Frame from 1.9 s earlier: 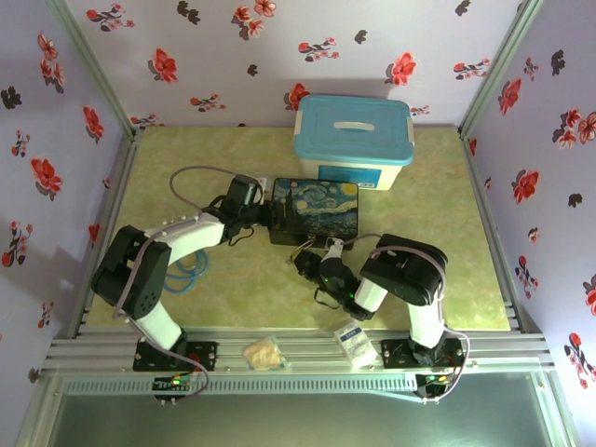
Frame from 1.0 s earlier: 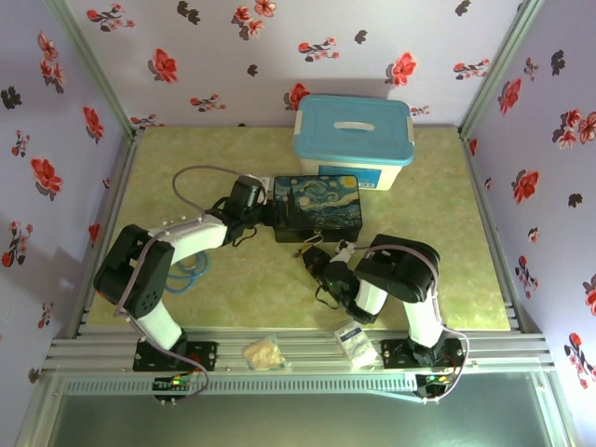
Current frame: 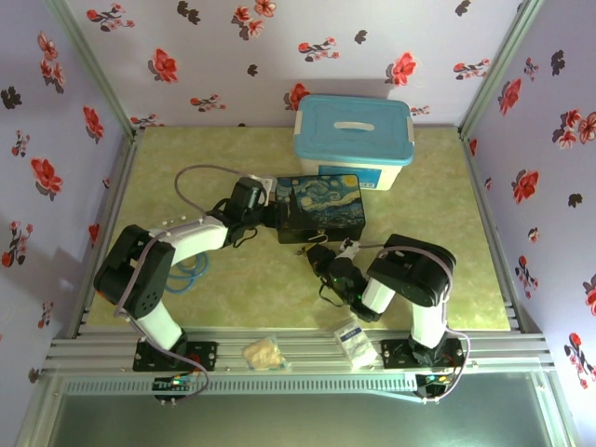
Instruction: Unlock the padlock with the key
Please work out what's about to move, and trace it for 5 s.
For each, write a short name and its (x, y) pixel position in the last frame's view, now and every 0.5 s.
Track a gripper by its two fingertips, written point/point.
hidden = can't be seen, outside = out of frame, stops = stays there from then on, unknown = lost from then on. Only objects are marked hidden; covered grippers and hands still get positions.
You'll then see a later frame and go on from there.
robot's right gripper: (310, 246)/(311, 247) (317, 246)/(317, 247) (318, 242)/(319, 246) (317, 242)/(318, 247) (318, 249)/(326, 256) (309, 254)/(323, 256) (313, 253)/(321, 254) (338, 242)/(343, 244) (317, 245)/(332, 248) (309, 246)/(322, 247) (312, 246)/(318, 247)

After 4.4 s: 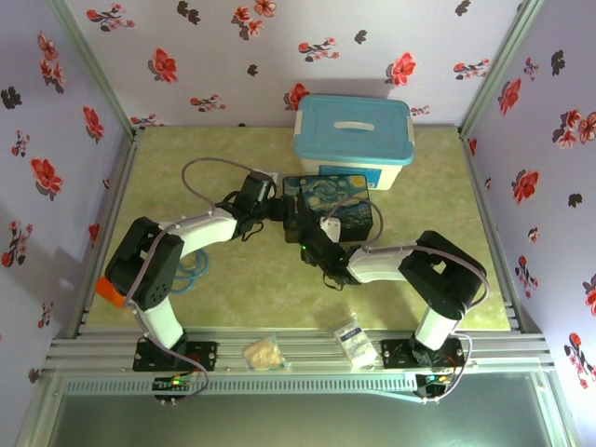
brass padlock: hidden hidden hidden (322, 242) (329, 241) (339, 249) (349, 263) (359, 277) (368, 286) stops
small metal key: hidden hidden hidden (310, 250) (316, 245) (325, 252) (336, 266) (346, 281) (356, 290) stops
robot's left gripper: (273, 202)/(290, 204) (272, 202)/(290, 203) (272, 202)/(290, 203) (273, 202)/(290, 203) (275, 202)/(291, 204) (276, 202)/(292, 204) (272, 202)/(291, 203) (261, 197)/(282, 198) (251, 207)/(271, 207) (248, 211)/(269, 212) (249, 211)/(268, 211)
robot's right gripper: (309, 246)/(323, 248) (312, 246)/(318, 247) (314, 246)/(318, 247) (318, 247)/(319, 248) (325, 243)/(326, 244) (335, 242)/(335, 243) (336, 258)/(336, 259) (354, 276)/(355, 277) (366, 287)/(374, 292) (362, 279)/(375, 283) (361, 273)/(377, 279)

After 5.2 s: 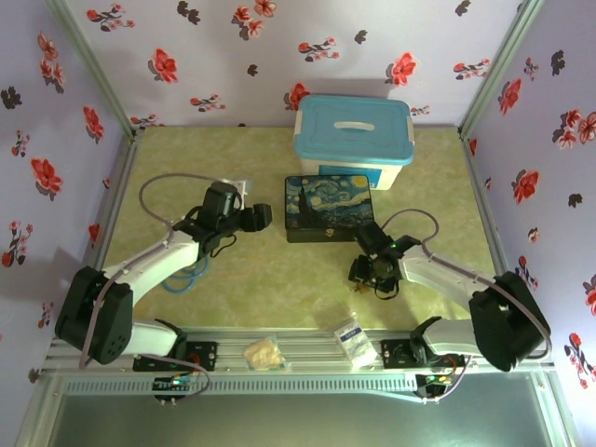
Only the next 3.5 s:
brass padlock: (367, 283) (370, 284) (374, 285) (377, 286) stops
small metal key: (354, 289) (359, 292) (363, 295) (369, 297) (376, 299) stops
robot's left gripper: (248, 211)/(268, 210) (245, 213)/(265, 212) (240, 212)/(260, 211) (235, 215)/(255, 213) (215, 214)/(235, 209) (167, 221)/(201, 213) (157, 220)/(190, 213) (162, 213)/(194, 208)
robot's right gripper: (357, 278)/(374, 284) (361, 285)/(372, 287) (367, 288)/(377, 288) (373, 291)/(389, 288) (376, 290)/(393, 287) (385, 216)/(421, 222) (416, 221)/(448, 232) (406, 206)/(437, 214)

